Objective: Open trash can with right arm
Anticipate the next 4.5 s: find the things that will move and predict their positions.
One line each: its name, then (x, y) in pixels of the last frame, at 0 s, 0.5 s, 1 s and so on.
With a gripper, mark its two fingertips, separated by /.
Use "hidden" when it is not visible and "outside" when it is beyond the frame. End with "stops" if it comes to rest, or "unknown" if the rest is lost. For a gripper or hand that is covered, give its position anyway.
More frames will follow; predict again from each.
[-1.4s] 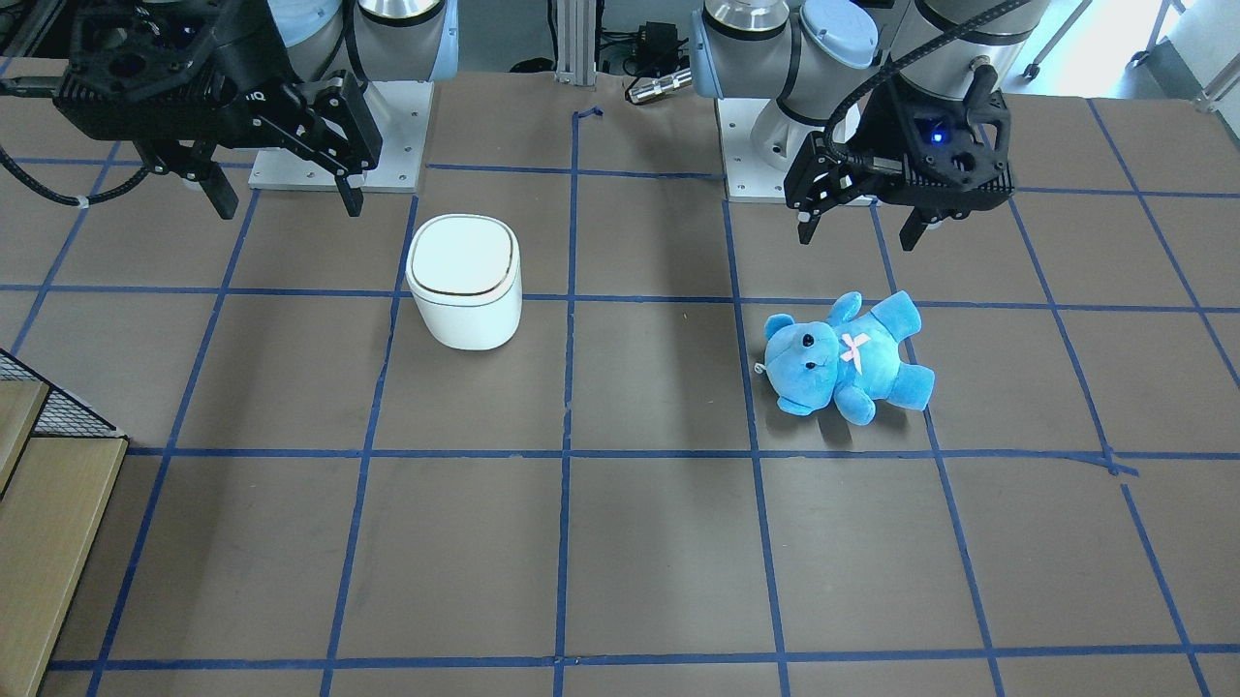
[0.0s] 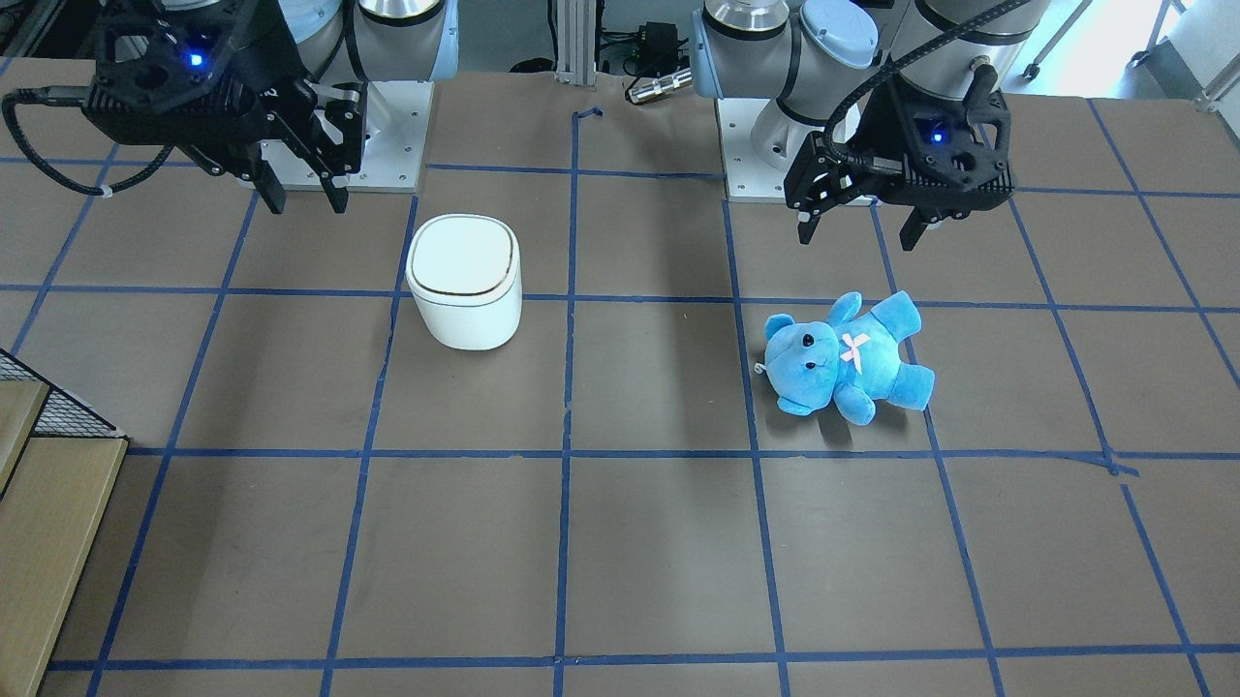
white trash can lid: (463, 254) (463, 254) (463, 254) (463, 254) (465, 252) (467, 250) (472, 243) (478, 234) stops
left gripper: (277, 211)/(341, 211) (332, 239)/(364, 239) (387, 267)/(387, 267) (415, 274)/(415, 274) (419, 272)/(419, 272) (420, 268)/(420, 268) (349, 244)/(390, 246) (265, 217)/(355, 221) (206, 198)/(330, 204) (209, 201)/(331, 205)

